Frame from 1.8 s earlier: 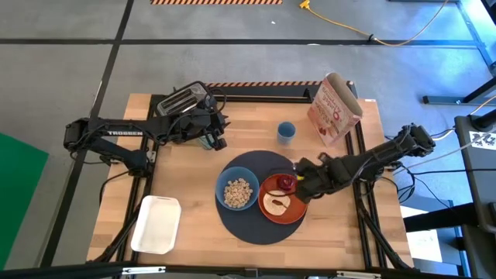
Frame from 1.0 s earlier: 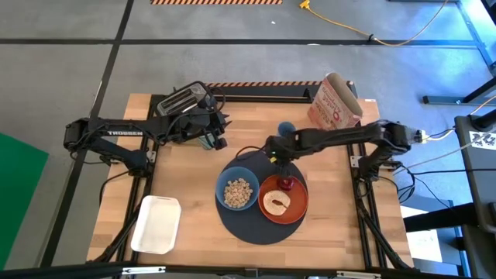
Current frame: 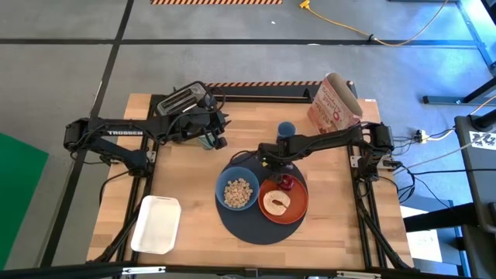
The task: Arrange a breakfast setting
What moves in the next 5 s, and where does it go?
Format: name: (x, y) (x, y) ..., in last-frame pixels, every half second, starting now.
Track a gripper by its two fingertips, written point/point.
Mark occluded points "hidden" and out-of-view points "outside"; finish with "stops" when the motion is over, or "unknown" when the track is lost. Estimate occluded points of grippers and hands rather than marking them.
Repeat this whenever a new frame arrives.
metal spoon: (277, 160) (276, 159) (274, 158) (274, 158) (274, 158) (274, 158) (273, 156) (272, 152) (263, 158) stops
robot's left gripper: (229, 115)/(231, 120) (224, 117)/(226, 121) (218, 125)/(220, 130) (218, 120)/(220, 124) (217, 118)/(219, 123) (217, 118)/(220, 122) (217, 118)/(220, 122) (224, 122)/(226, 127) (241, 141)/(241, 146) (246, 149)/(246, 154) (249, 152)/(248, 157)
robot's right gripper: (272, 166)/(274, 160) (267, 152)/(272, 142) (267, 151)/(272, 142) (267, 154)/(270, 149) (268, 156)/(269, 153) (267, 158)/(269, 154) (267, 156)/(267, 156) (265, 150)/(265, 150) (259, 157)/(259, 156) (258, 160)/(258, 160) (258, 161)/(258, 161)

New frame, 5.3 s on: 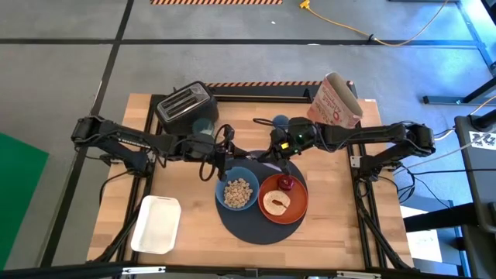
metal spoon: (263, 162) (263, 165) (263, 164) (263, 139) (267, 135) stops
robot's left gripper: (250, 154)/(250, 155) (250, 155)/(250, 155) (250, 153)/(250, 153) (247, 129)/(247, 129) (249, 126)/(249, 126) (252, 127)/(252, 127) (252, 127)/(252, 127) (254, 129)/(254, 130) (253, 128)/(253, 128) (253, 128)/(253, 128) (253, 128)/(255, 132)
robot's right gripper: (258, 161)/(258, 161) (257, 162)/(257, 159) (265, 157)/(265, 149) (272, 144)/(275, 129) (263, 141)/(266, 130) (264, 139)/(267, 130) (266, 134)/(267, 131) (267, 134)/(270, 127) (267, 133)/(268, 130) (267, 134)/(267, 132) (267, 138)/(267, 137)

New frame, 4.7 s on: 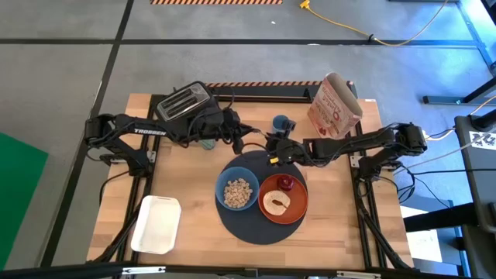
metal spoon: (270, 136) (270, 137) (268, 160) (267, 164) (267, 167) stops
dark red apple: (285, 182) (285, 182) (285, 182) (285, 182) (285, 182) (286, 184) (293, 191) (298, 196) stops
robot's left gripper: (253, 127)/(253, 128) (252, 127)/(255, 133) (247, 125)/(249, 132) (247, 126)/(249, 133) (247, 126)/(248, 133) (247, 126)/(248, 133) (246, 126)/(248, 133) (244, 126)/(246, 133) (216, 129)/(218, 136) (211, 128)/(214, 134) (213, 131)/(214, 134)
robot's right gripper: (265, 137)/(266, 136) (267, 138)/(268, 137) (267, 163)/(267, 162) (268, 168)/(268, 166) (268, 170)/(268, 169) (267, 171)/(268, 166) (267, 163)/(269, 155) (268, 153)/(271, 146) (270, 149)/(273, 142) (262, 147)/(263, 140) (261, 148)/(263, 140)

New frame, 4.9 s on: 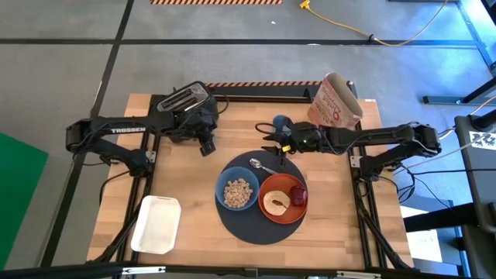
green translucent glass: (206, 129) (231, 126) (250, 127) hidden (264, 153) (263, 156) stops
robot's left gripper: (213, 131)/(214, 135) (223, 131)/(223, 131) (253, 142)/(253, 142) (266, 156)/(266, 157) (265, 161)/(265, 161) (261, 160)/(261, 161) (262, 162)/(261, 164) (261, 147)/(257, 155) (261, 150)/(258, 158) (234, 146)/(235, 154) (210, 148)/(211, 155)
robot's right gripper: (262, 148)/(263, 140) (276, 142)/(280, 135) (290, 146)/(294, 138) (301, 140)/(305, 134) (301, 140)/(306, 134) (301, 141)/(306, 134) (301, 140)/(306, 133) (307, 131)/(313, 125) (299, 162)/(298, 154) (291, 159)/(290, 152) (309, 157)/(309, 157)

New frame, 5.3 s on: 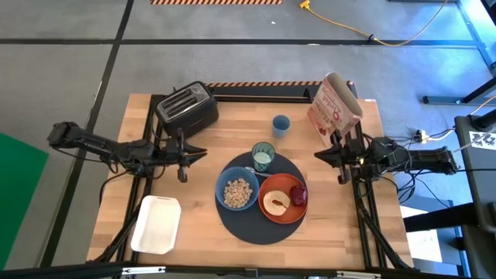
robot's left gripper: (207, 150)/(207, 153) (204, 147)/(204, 147) (199, 146)/(199, 146) (194, 146)/(194, 147) (195, 148)/(195, 148) (197, 151)/(197, 152) (197, 150)/(197, 150) (189, 131)/(189, 131) (190, 131)/(190, 131) (193, 136)/(193, 136) (193, 136)/(193, 136)

